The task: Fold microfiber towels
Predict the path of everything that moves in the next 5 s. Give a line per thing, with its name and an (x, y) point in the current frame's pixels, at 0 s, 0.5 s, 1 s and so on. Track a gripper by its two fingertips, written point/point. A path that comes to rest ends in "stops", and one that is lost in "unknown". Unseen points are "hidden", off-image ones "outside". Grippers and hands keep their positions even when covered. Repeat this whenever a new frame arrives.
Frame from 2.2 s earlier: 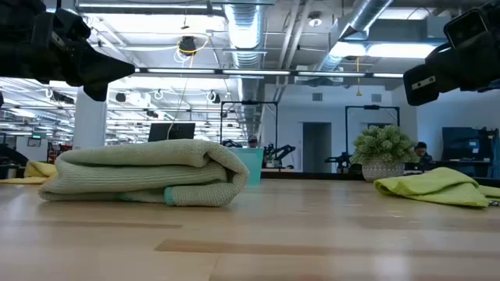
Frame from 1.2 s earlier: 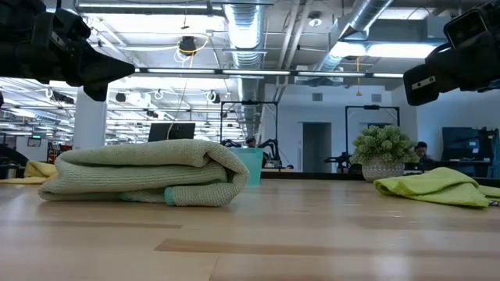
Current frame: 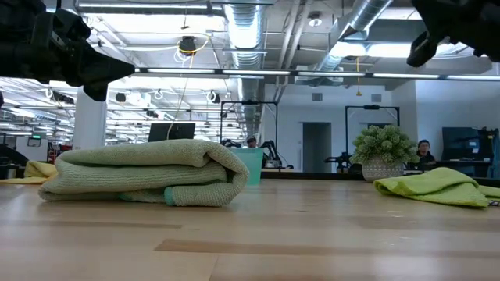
lime green microfiber towel: (439, 187) (439, 187) (439, 187) (439, 187) (429, 182) (406, 166) (309, 31) (405, 148) (399, 147) (394, 145) (363, 129)
robot's right gripper: outside (406, 4)/(402, 8) (415, 81)/(404, 90) (429, 178)/(413, 179) (392, 199)/(388, 196) (349, 99)/(349, 99) outside (361, 33)/(361, 33) (348, 22)/(348, 22) (340, 29)/(340, 29) outside

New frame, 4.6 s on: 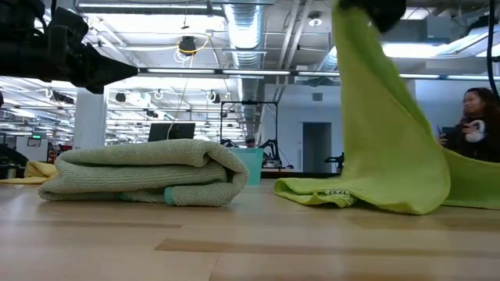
lime green microfiber towel: (393, 144) (355, 125) (387, 181) (388, 181) (393, 177) (393, 175) (390, 175) (386, 174) (376, 169) (365, 132) (371, 97)
robot's left gripper: (138, 74)/(138, 74) (139, 75)/(139, 75) (143, 57)/(143, 57) (237, 68)/(237, 68) (324, 166)/(320, 176) (321, 183)/(317, 190) (325, 175)/(324, 178) (313, 193)/(311, 197) (294, 173)/(294, 173) (289, 44)/(289, 44) outside
robot's right gripper: outside (351, 5)/(351, 6) (386, 121)/(387, 121) (392, 119)/(392, 119) (421, 107)/(421, 107) (422, 104)/(422, 104) (422, 104)/(422, 104) (421, 103)/(421, 104) (425, 102)/(425, 102) outside outside

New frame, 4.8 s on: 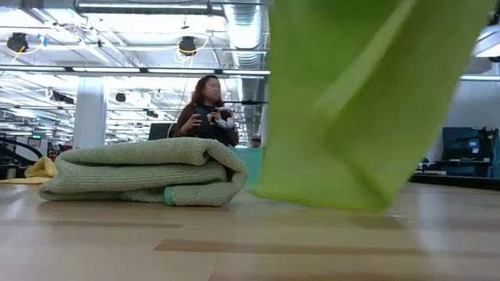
lime green microfiber towel: (363, 86) (383, 113) (402, 98) (367, 148) (368, 166) (365, 168) (376, 158) (376, 159) (368, 158) (378, 172) (381, 178)
robot's left gripper: outside (265, 25)/(265, 25) outside (273, 31)/(273, 31) (261, 104)/(261, 104) (265, 102)/(265, 102) (278, 87)/(278, 87) (287, 109)/(287, 109) (277, 103)/(277, 103) (272, 132)/(272, 132) (275, 146)/(275, 146)
robot's right gripper: outside outside outside outside (413, 96)/(413, 96) (455, 108)/(455, 107) outside outside (433, 103)/(433, 102) outside outside

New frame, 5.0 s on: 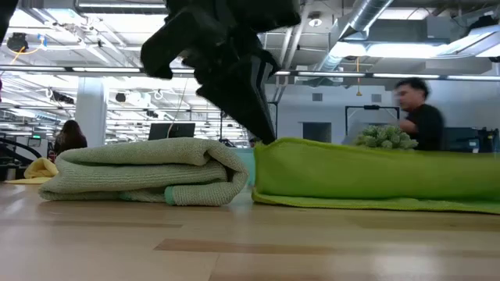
lime green microfiber towel: (381, 178) (383, 185) (381, 188) (379, 192) (382, 195) (383, 196) (383, 196) (383, 196) (385, 195) (388, 194) (392, 193)
robot's left gripper: (275, 146)/(275, 146) (269, 166)/(269, 166) (272, 164)/(272, 164) (280, 154)/(279, 157) (297, 164)/(292, 169) (292, 150)/(288, 153) (294, 152)/(281, 160) (278, 159)/(261, 170) (293, 171)/(279, 193) (319, 181)/(309, 211) (321, 175)/(322, 185)

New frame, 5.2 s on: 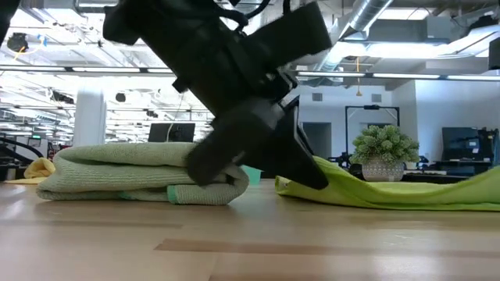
lime green microfiber towel: (393, 192) (393, 196) (393, 197) (393, 197) (393, 196) (392, 192) (387, 171) (380, 171) (371, 166) (378, 176) (391, 185)
robot's left gripper: (325, 180)/(325, 185) (344, 183)/(342, 197) (351, 179)/(352, 186) (352, 185)/(351, 187) (361, 173)/(365, 175) (358, 179)/(358, 179) (314, 101)/(314, 101) (308, 99)/(308, 99) (289, 101)/(289, 101) (292, 137)/(292, 137) (286, 157)/(286, 157)
robot's right gripper: outside outside outside outside outside outside outside outside (424, 106)/(424, 106) (458, 132)/(458, 132) outside

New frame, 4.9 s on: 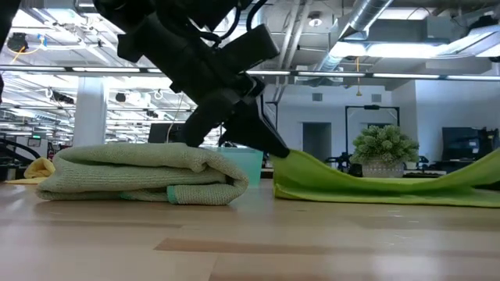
robot's left gripper: (287, 155)/(287, 155) (286, 161)/(286, 161) (287, 159)/(287, 159) (286, 161)/(286, 161) (288, 159)/(288, 159) (288, 159)/(288, 159) (272, 171)/(269, 174) (295, 133)/(291, 137) (300, 161)/(300, 165) (300, 187)/(304, 188) (269, 183)/(273, 186)

